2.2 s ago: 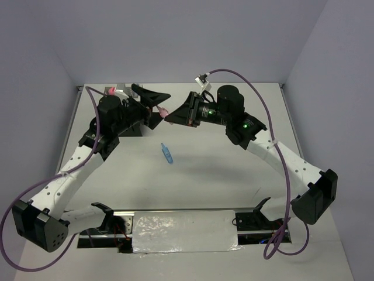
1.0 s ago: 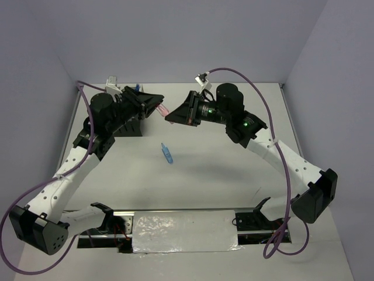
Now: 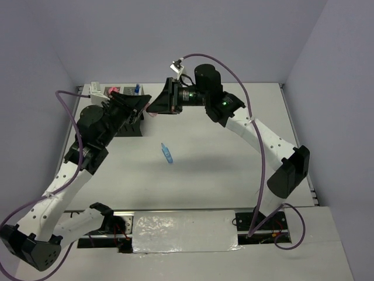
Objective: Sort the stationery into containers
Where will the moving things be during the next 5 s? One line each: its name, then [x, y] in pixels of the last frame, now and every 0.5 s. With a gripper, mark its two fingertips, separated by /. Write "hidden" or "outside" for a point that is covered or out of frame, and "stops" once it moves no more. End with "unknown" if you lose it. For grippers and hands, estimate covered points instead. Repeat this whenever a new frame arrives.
pink correction tape pen: [151, 110] [131, 111] hidden hidden hidden [104, 117] hidden hidden hidden hidden hidden
blue correction tape pen: [167, 153] [167, 153] [167, 153] [167, 153] [167, 153] [167, 153] [167, 153] [169, 150] [171, 132] [172, 122] [173, 126]
robot's left gripper: [150, 99]/[151, 96] [127, 100]/[129, 98] [98, 90]/[101, 88] [98, 99]/[101, 98] [93, 105]/[109, 96] [104, 114]/[119, 102] [104, 131]/[121, 120] [108, 129]/[124, 119] [149, 117]/[159, 108] [170, 113]/[176, 108] [174, 110]/[175, 109]
robot's right gripper: [147, 109]/[150, 110] [171, 110]/[181, 114] [189, 124]/[200, 124] [192, 132]/[204, 130] [190, 131]/[201, 129] [171, 155]/[185, 149] [163, 156]/[175, 150] [170, 158]/[174, 157] [173, 139]/[178, 137] [174, 130]/[179, 128] [174, 132]/[179, 130]

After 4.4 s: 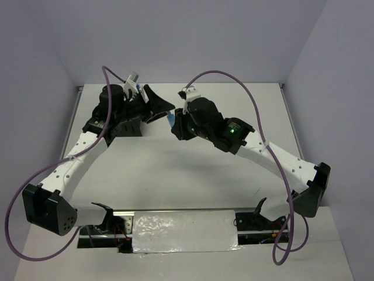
blue correction tape pen: [172, 121] [173, 125] [174, 126] [176, 114] [179, 113] [181, 116] [182, 118] [181, 118] [181, 118] [181, 117] [178, 117]
robot's left gripper: [167, 113]/[174, 106] [174, 109]/[174, 109] [173, 116]/[174, 115] [177, 100]/[177, 98] [179, 101]/[180, 100] [176, 112]/[180, 101] [180, 125]/[185, 110] [178, 116]/[181, 104] [176, 102]/[177, 98] [176, 101]/[177, 99] [172, 102]/[173, 99]
robot's right gripper: [173, 130]/[178, 128] [174, 131]/[179, 129] [175, 139]/[179, 138] [173, 128]/[187, 129] [174, 113]/[178, 116] [177, 116]/[178, 117] [178, 117]/[180, 118] [175, 119]/[177, 119] [180, 123]/[181, 123] [179, 122]/[181, 123] [176, 121]/[177, 121]

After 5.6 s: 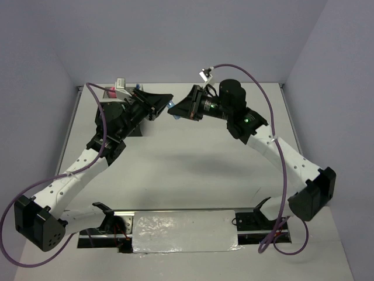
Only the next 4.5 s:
blue correction tape pen: [173, 109] [160, 108] [146, 112] [113, 108] hidden hidden [106, 116] stops
robot's left gripper: [173, 99]/[173, 96] [156, 98]/[157, 95] [141, 100]/[143, 98] [95, 88]/[98, 86] [94, 100]/[97, 98] [90, 105]/[104, 96] [94, 101]/[113, 91] [73, 146]/[95, 135] [63, 158]/[86, 147] [60, 158]/[83, 146]
robot's right gripper: [169, 110]/[170, 111] [155, 109]/[157, 109] [173, 108]/[181, 112] [198, 117]/[209, 116] [207, 129]/[219, 126] [207, 129]/[218, 125] [229, 119]/[249, 116] [264, 138]/[290, 141] [278, 147]/[303, 151] [277, 147]/[302, 152]

